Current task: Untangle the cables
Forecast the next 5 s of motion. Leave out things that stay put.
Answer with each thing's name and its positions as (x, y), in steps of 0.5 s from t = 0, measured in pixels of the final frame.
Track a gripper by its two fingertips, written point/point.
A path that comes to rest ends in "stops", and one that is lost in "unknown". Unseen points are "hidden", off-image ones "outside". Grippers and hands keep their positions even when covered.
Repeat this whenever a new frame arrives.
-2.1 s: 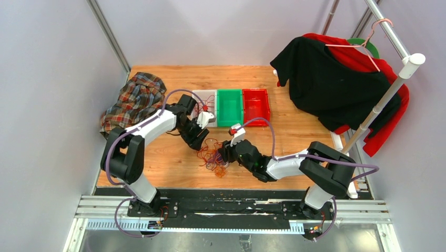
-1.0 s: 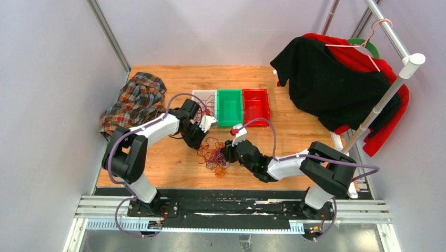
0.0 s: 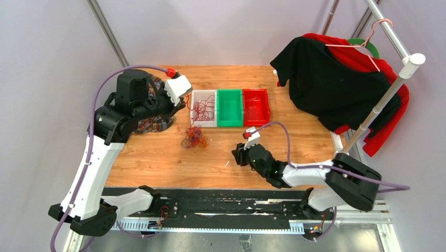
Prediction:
red cable: (193, 133) (194, 131) (196, 122) (199, 113) (196, 99) (189, 85) (196, 85) (214, 82) (209, 83) (208, 97) (206, 102)
long purple cable: (193, 138) (194, 140) (197, 142) (201, 147) stops
purple cable bundle: (193, 138) (194, 140) (197, 142) (201, 147) stops
orange cable: (199, 139) (199, 140) (201, 141) (205, 145) stops
small orange cable coil: (203, 143) (203, 144) (206, 147) (208, 153) stops
robot's left gripper: (186, 105)/(186, 105) (191, 110)/(191, 110) (190, 98)/(190, 98) (184, 81)/(184, 81) (167, 52)/(167, 52) (145, 22)/(145, 22) (184, 46)/(184, 46) (199, 56)/(199, 56) (191, 32)/(191, 32) (196, 54)/(196, 54) (196, 66)/(196, 66)
robot's right gripper: (232, 151)/(237, 148) (209, 117)/(223, 107) (196, 123)/(208, 110) (191, 122)/(200, 113) (208, 143)/(213, 139) (220, 150)/(222, 148) (228, 141)/(230, 139) (244, 136)/(246, 136) (246, 137)/(248, 137) stops

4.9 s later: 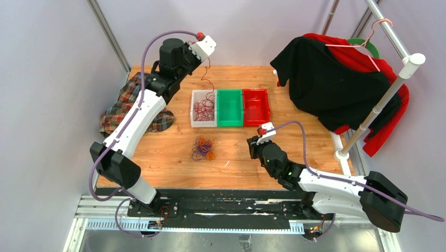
red cable: (207, 100) (204, 109) stops
robot's left gripper: (194, 54)/(194, 54) (195, 95)/(195, 95) (193, 118)/(193, 118) (195, 121)/(195, 121) (197, 121)/(197, 121) (196, 116)/(196, 116) (200, 103)/(200, 103) (202, 111)/(202, 111) (194, 96)/(204, 109) (195, 126)/(201, 138) (202, 139)/(203, 141)
robot's right gripper: (248, 139)/(249, 138) (249, 138)/(251, 137) (249, 137)/(250, 136) (234, 113)/(236, 112) (209, 90)/(212, 90) (204, 101)/(206, 100) (214, 105)/(218, 104) (233, 122)/(237, 121) (236, 117)/(241, 116) (234, 120)/(240, 119) (229, 129)/(234, 127)

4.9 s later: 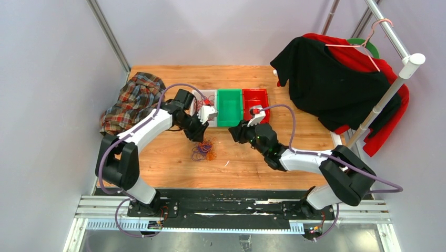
long purple cable: (202, 149) (202, 149) (202, 149) (202, 149) (202, 149) (197, 148) (199, 150) (203, 152) (203, 152) (202, 156) (210, 138)
purple cable bundle: (202, 149) (202, 149) (202, 149) (202, 149) (202, 149) (198, 149) (199, 151) (203, 154) (203, 155) (201, 162) (211, 144)
orange cable: (206, 146) (206, 146) (206, 146) (206, 146) (206, 146) (201, 146) (204, 148) (207, 151) (207, 151) (204, 156) (214, 137)
robot's left gripper: (202, 139)/(203, 141) (208, 143)/(208, 143) (190, 132)/(196, 138) (196, 139)/(198, 140) (199, 139)/(199, 139) (195, 132)/(195, 132) (206, 131)/(206, 131) (207, 134)/(207, 134) (210, 135)/(210, 135) (211, 126)/(211, 126) (208, 96)/(208, 96)
robot's right gripper: (229, 129)/(234, 127) (220, 138)/(226, 135) (207, 139)/(215, 134) (207, 143)/(213, 140) (210, 143)/(214, 141) (220, 137)/(221, 136) (209, 140)/(218, 135) (208, 138)/(216, 132) (205, 133)/(214, 128) (204, 138)/(213, 133) (223, 149)/(228, 147)

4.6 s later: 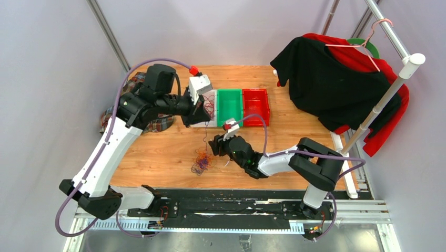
long purple cable: (202, 157) (213, 130) (206, 145) (204, 144) (204, 140) (212, 136) (207, 124) (189, 108) (165, 88) hidden (147, 64)
purple cable bundle: (201, 164) (215, 135) (207, 153) (205, 151) (204, 145) (220, 146) (233, 147) (236, 146) (242, 147) (245, 151) (242, 151)
orange cable: (203, 157) (218, 128) (205, 146) (204, 146) (205, 141) (221, 141) (237, 145) (244, 149) (249, 150) (254, 151) (254, 151)
robot's left gripper: (211, 119)/(211, 119) (207, 95)/(207, 95) (208, 102)/(208, 102) (203, 106)/(203, 106) (204, 106)/(204, 106) (194, 97)/(194, 97) (168, 85)/(168, 85) (119, 41)/(119, 41) (58, 4)/(58, 4) outside outside
robot's right gripper: (209, 142)/(217, 138) (223, 147)/(230, 144) (219, 142)/(229, 136) (209, 146)/(219, 139) (208, 140)/(213, 137) (229, 145)/(230, 145) (248, 145)/(248, 145) (253, 150)/(254, 150) (261, 155)/(261, 155) (263, 156)/(264, 156) (252, 144)/(265, 142)

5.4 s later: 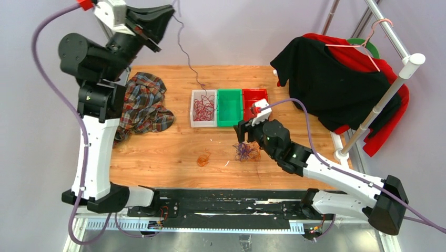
long purple cable: (192, 65) (218, 90) (232, 65) (240, 78) (248, 67) (249, 88) (254, 90) (260, 78) (259, 79) (256, 98) (254, 106)
robot's left gripper: (173, 7)/(173, 7) (221, 12)/(221, 12) (226, 13)/(226, 13) (246, 18)/(246, 18) (249, 18)/(249, 18) (253, 43)/(253, 43) (265, 37)/(265, 37) (268, 22)/(268, 22) (267, 20)/(267, 20) (264, 51)/(264, 51) (259, 68)/(259, 68)
robot's right gripper: (235, 125)/(249, 118) (214, 110)/(228, 102) (226, 104)/(239, 98) (237, 88)/(248, 85) (251, 83)/(259, 81) (257, 90)/(264, 90) (259, 104)/(274, 104) (260, 95)/(275, 95) (259, 87)/(273, 87) (267, 98)/(280, 100) (278, 109)/(291, 113)

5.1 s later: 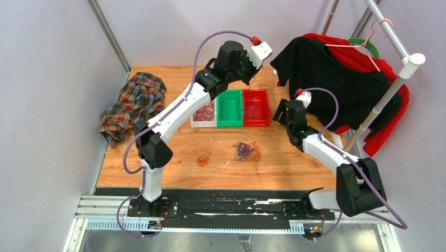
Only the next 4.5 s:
orange cable: (254, 151) (254, 151) (254, 151) (254, 151) (254, 151) (254, 151) (254, 151) (254, 151) (250, 152) (240, 152)
robot's left gripper: (259, 70)/(259, 70) (259, 83)/(259, 83) (257, 95)/(257, 95) (254, 98)/(258, 104) (245, 89)/(254, 104) (224, 138)/(230, 149) (235, 138)/(237, 148) (236, 147)/(236, 148) (237, 140)/(237, 140) (230, 137)/(230, 137)
robot's right gripper: (278, 111)/(291, 116) (279, 106)/(292, 111) (281, 105)/(294, 109) (286, 109)/(300, 113) (286, 111)/(299, 115) (277, 119)/(289, 121) (272, 120)/(283, 122) (270, 121)/(280, 123) (252, 130)/(262, 127) (235, 141)/(245, 132)

